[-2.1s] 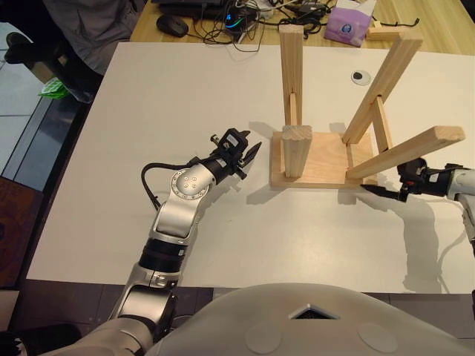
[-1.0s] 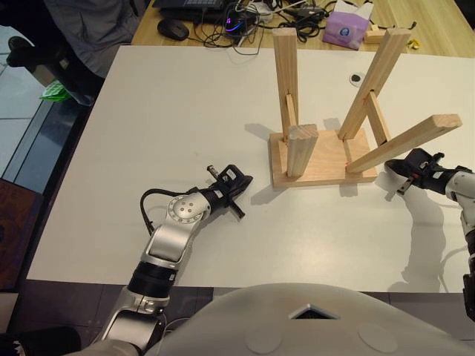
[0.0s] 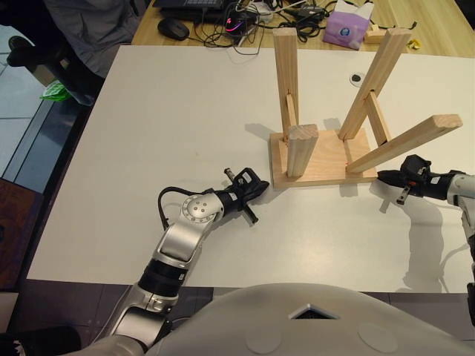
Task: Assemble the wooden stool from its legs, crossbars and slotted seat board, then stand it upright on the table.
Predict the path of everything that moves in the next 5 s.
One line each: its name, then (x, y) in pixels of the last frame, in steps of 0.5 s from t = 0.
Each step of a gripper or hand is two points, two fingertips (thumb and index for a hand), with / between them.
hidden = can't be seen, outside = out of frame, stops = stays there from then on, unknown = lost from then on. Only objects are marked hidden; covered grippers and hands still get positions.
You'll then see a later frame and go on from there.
wooden stool: (342, 123) (340, 123) (338, 122) (333, 121) (323, 120) (322, 119) (323, 119) (325, 117) (327, 106) (327, 98) (326, 96)
left gripper: (268, 182)/(269, 184) (268, 180)/(269, 182) (267, 179)/(268, 181) (262, 170)/(263, 172) (252, 165)/(253, 168) (246, 166)/(246, 168) (254, 171)/(255, 173) (255, 172)/(255, 175) (255, 166)/(255, 169) (254, 159)/(255, 162) (252, 147)/(253, 150)
right gripper: (377, 176)/(377, 173) (374, 178)/(375, 174) (372, 179)/(373, 176) (368, 184)/(370, 179) (361, 183)/(361, 180) (359, 185)/(359, 182) (359, 188)/(360, 184) (361, 187)/(362, 182) (365, 182)/(367, 178) (369, 174)/(371, 171) (375, 163)/(376, 159)

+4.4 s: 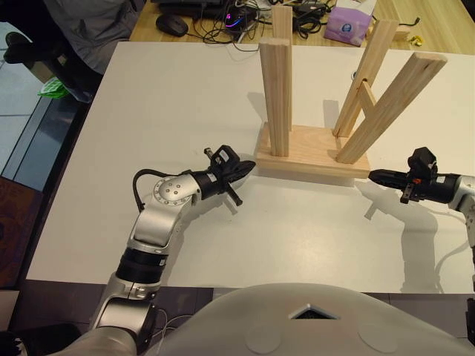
wooden stool: (327, 99) (326, 97) (324, 95) (321, 100) (319, 104) (319, 105) (319, 105) (319, 105) (319, 105) (319, 107) (316, 101)
left gripper: (255, 162)/(255, 165) (253, 149)/(253, 152) (251, 137)/(252, 140) (248, 128)/(250, 131) (247, 124)/(249, 127) (223, 115)/(225, 118) (250, 147)/(252, 150) (245, 152)/(247, 154) (251, 152)/(252, 155) (252, 153)/(254, 155) (249, 156)/(250, 158)
right gripper: (368, 177)/(370, 173) (374, 165)/(375, 162) (379, 154)/(380, 151) (381, 146)/(382, 143) (381, 142)/(383, 139) (403, 133)/(404, 129) (366, 158)/(366, 156) (353, 167)/(354, 164) (353, 167)/(354, 165) (353, 169)/(355, 166) (359, 168)/(360, 165)
human hand: outside outside outside outside outside outside outside outside (158, 4)/(163, 13) (169, 14)/(176, 18) (172, 15)/(182, 17)

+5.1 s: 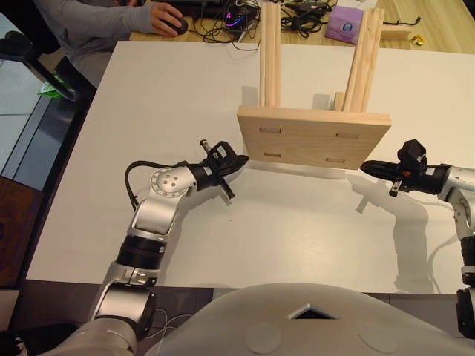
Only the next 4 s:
wooden stool: (315, 100) (319, 86) (324, 72) (323, 63) (320, 60) (313, 68) (316, 75) (329, 75) (329, 75)
left gripper: (248, 156)/(249, 159) (245, 134)/(246, 137) (241, 112)/(243, 116) (235, 82)/(237, 86) (230, 60)/(232, 65) (228, 57)/(230, 62) (220, 74)/(224, 77) (202, 116)/(209, 116) (198, 103)/(206, 103)
right gripper: (360, 168)/(361, 165) (367, 156)/(369, 153) (373, 145)/(376, 141) (379, 130)/(382, 125) (388, 111)/(391, 106) (397, 94)/(399, 90) (396, 106)/(399, 102) (396, 136)/(399, 136) (402, 130)/(405, 129)

